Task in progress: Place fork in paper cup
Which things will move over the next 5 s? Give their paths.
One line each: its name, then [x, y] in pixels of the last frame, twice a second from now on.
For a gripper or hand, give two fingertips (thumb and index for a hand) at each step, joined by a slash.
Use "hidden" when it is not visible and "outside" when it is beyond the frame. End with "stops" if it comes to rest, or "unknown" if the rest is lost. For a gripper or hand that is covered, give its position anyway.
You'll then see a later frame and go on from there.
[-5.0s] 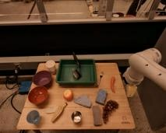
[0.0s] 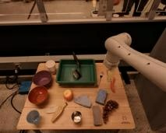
human hand: [114, 3]/[115, 5] outside outside [115, 17]/[117, 20] [107, 16]/[108, 18] [97, 14]/[97, 16] [96, 13]/[93, 14] [103, 11]/[101, 12] [127, 6]/[129, 9] outside outside
robot's right gripper: [108, 82]/[103, 67] [107, 82]/[102, 66] [107, 81]/[102, 66] [110, 81]/[105, 65] [114, 82]/[109, 67] [105, 83]/[99, 68] [100, 83]/[95, 70] [102, 82]/[97, 69] [102, 83]/[96, 71] [102, 85]/[97, 72] [102, 86]/[96, 74]

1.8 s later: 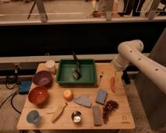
metal fork: [100, 79] [100, 79] [100, 79] [100, 79] [100, 79] [100, 79] [100, 79] [99, 78] [96, 76] [94, 75] [92, 73]
human hand: [112, 17]/[114, 19] [99, 14]/[100, 17] [95, 13]/[93, 14] [96, 12]/[93, 13] [121, 7]/[122, 9] outside outside outside outside outside outside
robot's right gripper: [115, 82]/[110, 66] [109, 82]/[103, 68] [101, 83]/[95, 70] [102, 82]/[97, 69] [102, 83]/[96, 70] [102, 84]/[97, 72] [102, 85]/[96, 73] [102, 87]/[96, 74] [101, 84]/[98, 78] [100, 81]/[100, 80] [101, 78]/[100, 77]

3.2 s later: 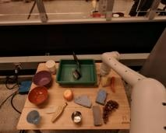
metal fork: [100, 79] [98, 77] [95, 76] [93, 74] [91, 73] [89, 71] [86, 69] [84, 68] [82, 66] [79, 64] [77, 63]
green plastic tray: [77, 72] [76, 72] [76, 72] [75, 72] [75, 72] [74, 72] [74, 72] [74, 72] stops
black-handled utensil: [77, 68] [76, 68] [76, 68] [76, 68] [75, 68] [75, 68] [75, 68] [74, 68] stops
robot's right gripper: [102, 86]/[96, 74] [101, 86]/[97, 76] [101, 83]/[99, 79] [100, 81]/[100, 80] [101, 77]/[100, 76] [100, 74]/[99, 72] [98, 72]/[97, 70] [94, 69]/[93, 68] [89, 67]/[88, 66] [84, 65]/[83, 64] [79, 63]/[78, 62]

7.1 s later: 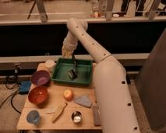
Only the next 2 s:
metal fork: [65, 57] [61, 57] [58, 58] [56, 60] [54, 61]
robot's right gripper: [65, 60]/[63, 59] [62, 59]/[61, 58] [61, 59]/[59, 58] [59, 59]/[58, 58] [57, 59]/[56, 58]

